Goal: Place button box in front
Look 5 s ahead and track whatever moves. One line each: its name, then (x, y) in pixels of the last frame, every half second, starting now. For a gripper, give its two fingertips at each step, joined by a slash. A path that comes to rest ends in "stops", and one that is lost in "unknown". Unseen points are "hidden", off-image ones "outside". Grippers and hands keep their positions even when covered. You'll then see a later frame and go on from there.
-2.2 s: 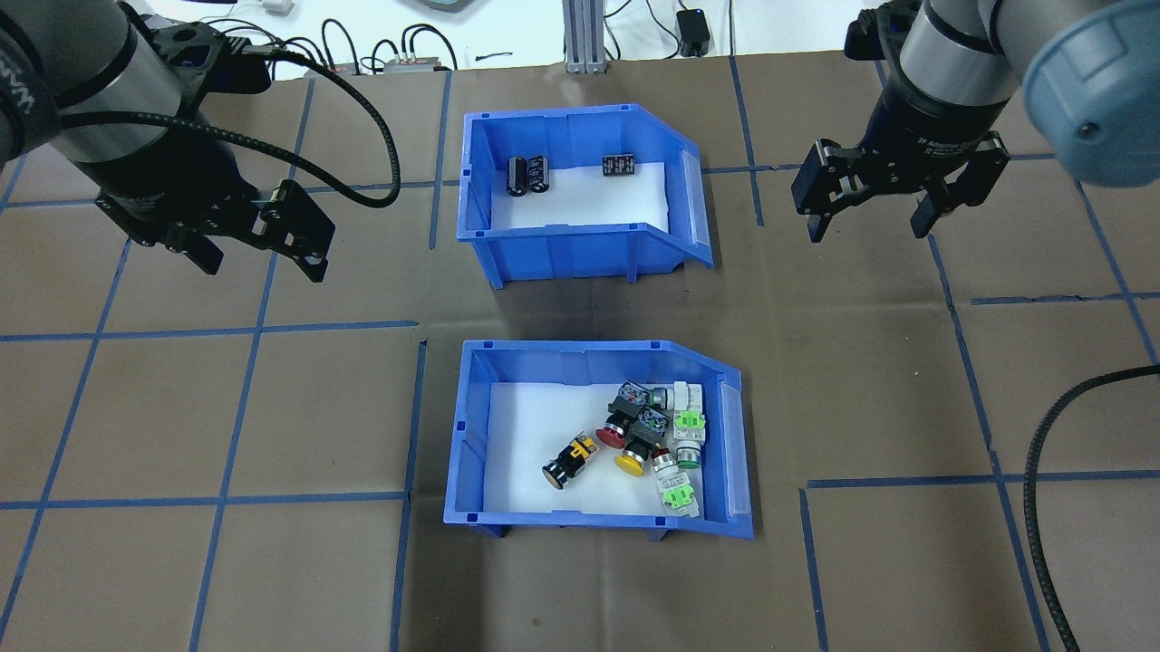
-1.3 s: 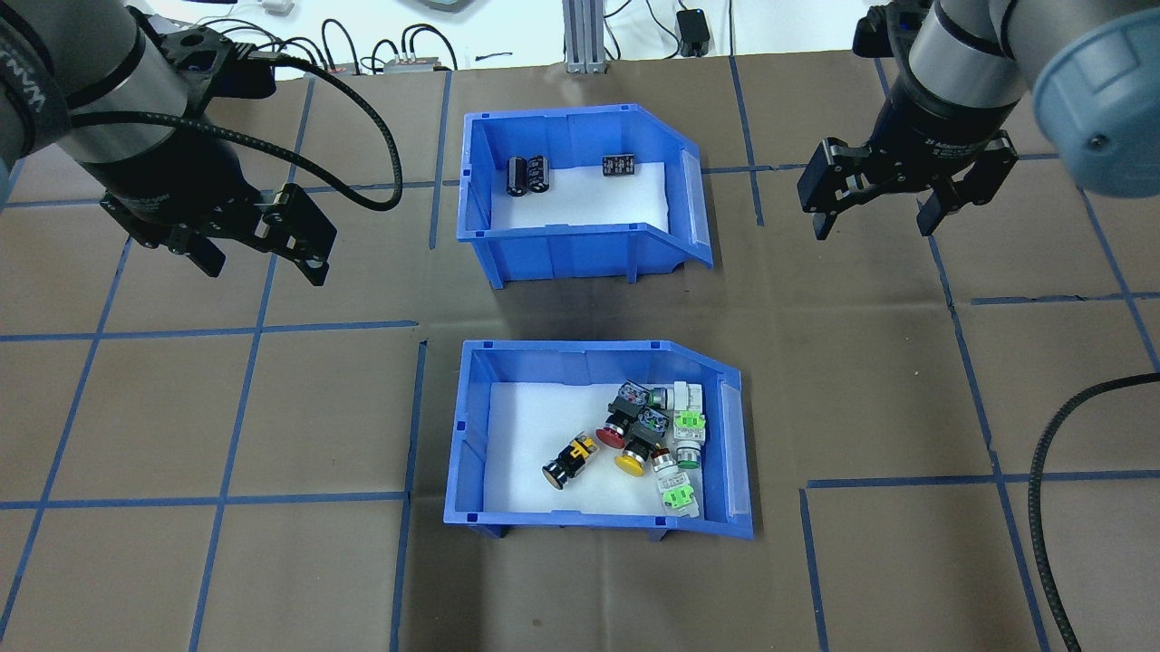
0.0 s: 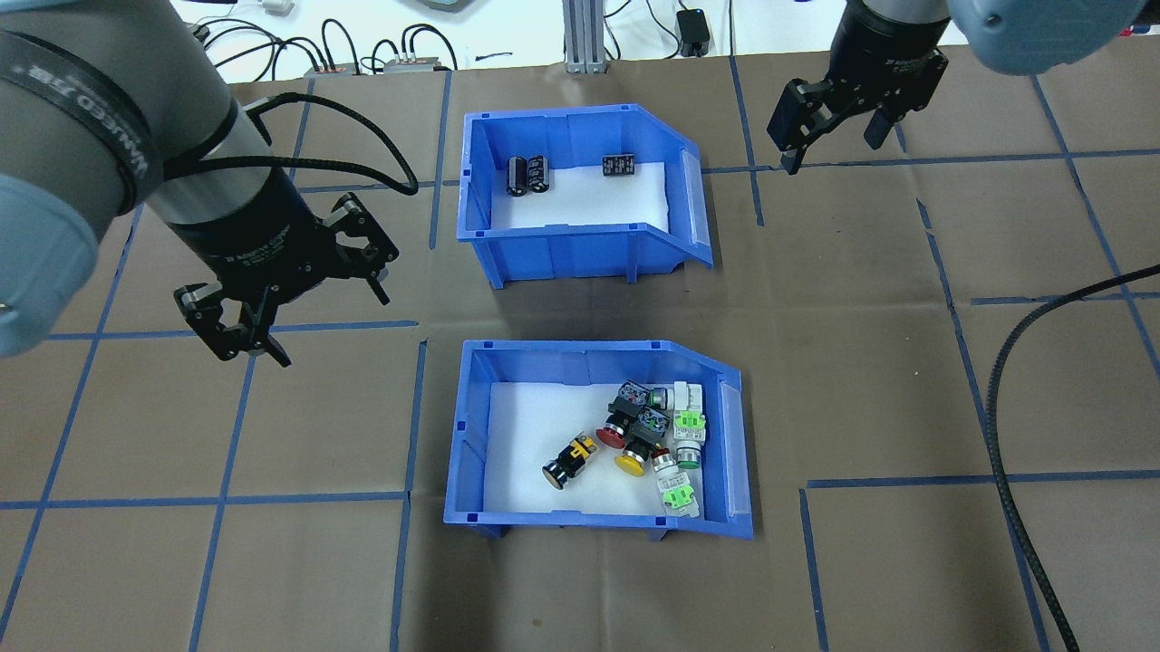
blue bin with colored buttons: (596, 438) (596, 438) (596, 438) (596, 438) (596, 438) (596, 438) (596, 438) (596, 438) (596, 428) (571, 391) (503, 312)
blue bin with black capacitors: (582, 196) (582, 196) (582, 196) (582, 196) (582, 196) (582, 196) (582, 196) (586, 189) (619, 162) (704, 119) (833, 109)
robot's left gripper: (286, 354)/(375, 301) (391, 447)/(446, 367) (480, 502)/(500, 413) (502, 540)/(514, 450) (525, 557)/(532, 469) (541, 581)/(549, 500) (557, 569)/(563, 496) (567, 545)/(569, 519) (575, 525)/(575, 525) (547, 482)/(547, 482) (458, 397)/(458, 397)
robot's right gripper: (789, 167)/(868, 144) (744, 156)/(793, 107) (675, 156)/(703, 96) (569, 189)/(584, 128) (533, 244)/(535, 185) (551, 265)/(550, 207) (561, 251)/(561, 233) (571, 236)/(571, 236) (598, 207)/(598, 206) (692, 158)/(692, 158) (831, 140)/(831, 140)

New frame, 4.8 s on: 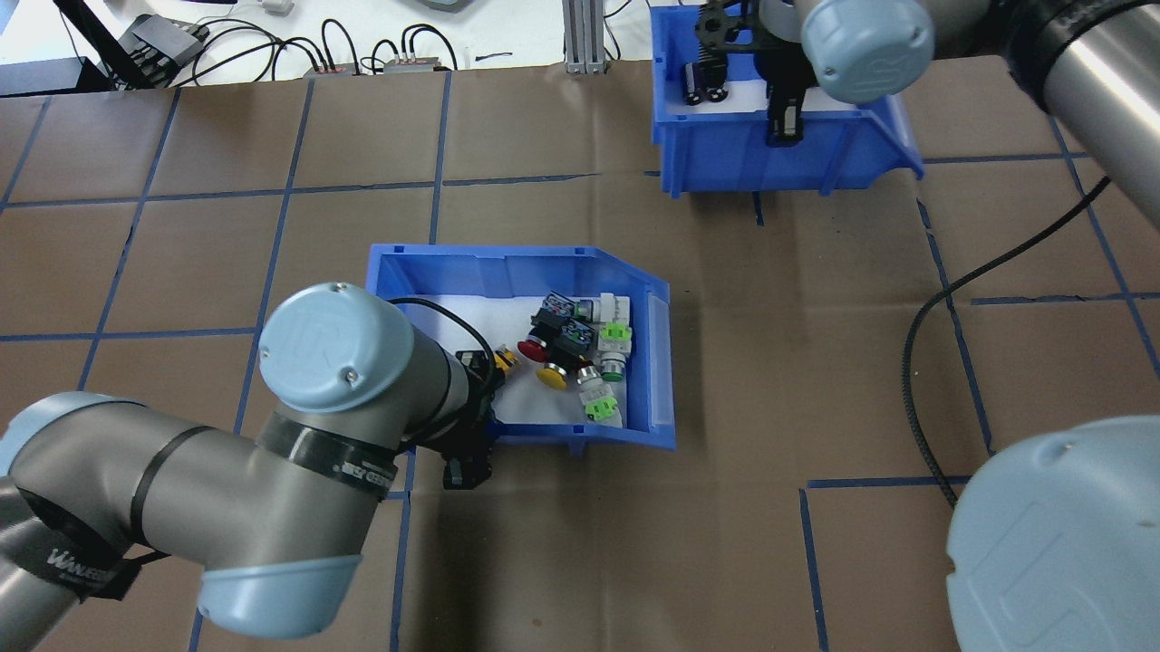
blue bin with colored buttons: (518, 346) (481, 260) (504, 177) (559, 150) (580, 156) (576, 168) stops
blue bin with black capacitors: (781, 103) (912, 117) (989, 166) (1000, 212) (1004, 235) (1001, 242) (978, 272) (909, 306) (837, 340) (774, 367) (712, 384)
robot's left gripper: (493, 435)/(493, 435) (444, 339)/(444, 339) (482, 239)/(482, 239) (541, 215)/(541, 199) (566, 221)/(567, 163) (547, 205)/(551, 146) (393, 165)/(433, 104) (245, 144)/(336, 114) (232, 154)/(335, 147) (215, 160)/(318, 168) (198, 161)/(302, 169)
robot's right gripper: (773, 141)/(773, 141) (917, 157)/(917, 156) (1009, 216)/(1009, 216) (1063, 286)/(1063, 285) (1066, 301)/(1066, 301) (1060, 306)/(1060, 305) (1038, 344)/(1037, 343) (925, 377)/(925, 376) (836, 420)/(836, 419) (774, 447)/(774, 447) (704, 465)/(704, 464)

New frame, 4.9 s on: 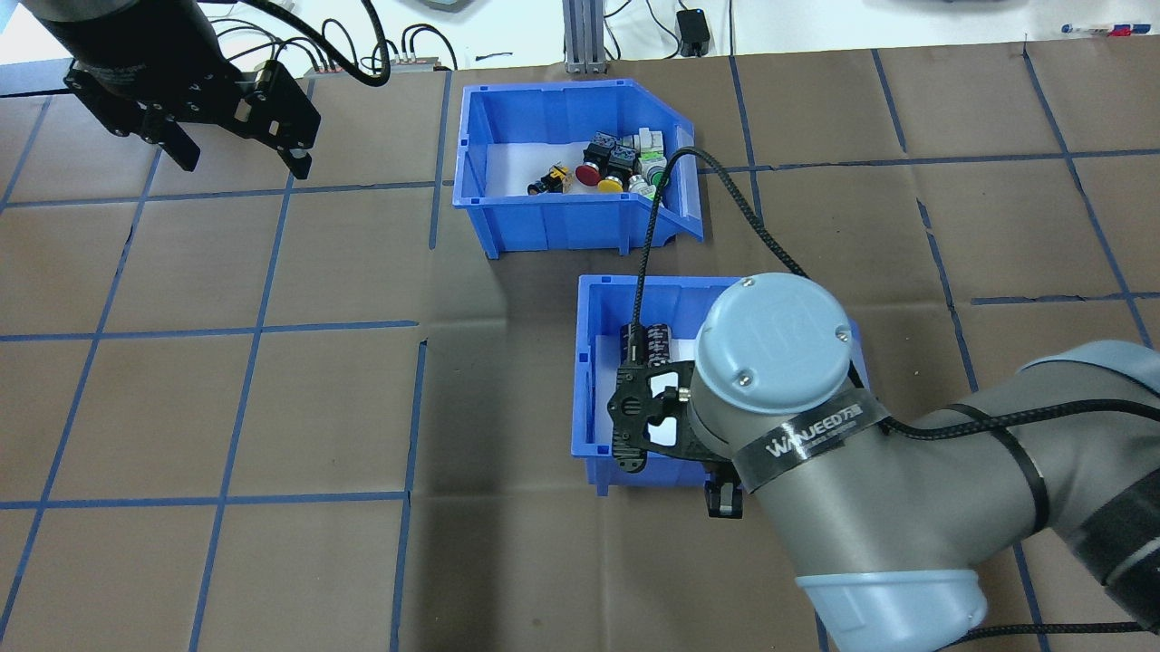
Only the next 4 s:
blue bin with black capacitors: (720, 382) (658, 395) stops
robot's left gripper: (198, 160)/(302, 169) (209, 171)/(311, 178) (222, 179)/(322, 183) stops
robot's right gripper: (712, 463)/(712, 463) (650, 473)/(650, 473) (644, 480)/(644, 479) (637, 516)/(640, 434) (639, 503)/(644, 420) (682, 423)/(700, 339) (771, 279)/(826, 211) (807, 191)/(896, 163) (816, 199)/(912, 195)

